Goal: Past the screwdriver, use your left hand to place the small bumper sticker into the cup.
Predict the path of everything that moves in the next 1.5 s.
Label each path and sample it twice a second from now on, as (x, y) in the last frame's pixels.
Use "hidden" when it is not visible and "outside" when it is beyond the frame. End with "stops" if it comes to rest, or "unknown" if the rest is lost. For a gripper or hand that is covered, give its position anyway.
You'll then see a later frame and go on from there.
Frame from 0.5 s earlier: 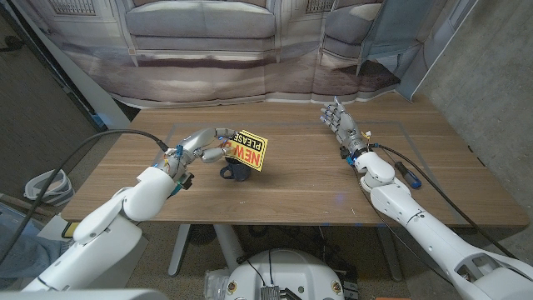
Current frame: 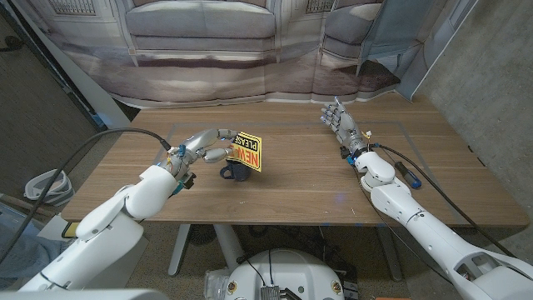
yellow bumper sticker: (241, 150) (246, 154) (230, 177) (220, 187)

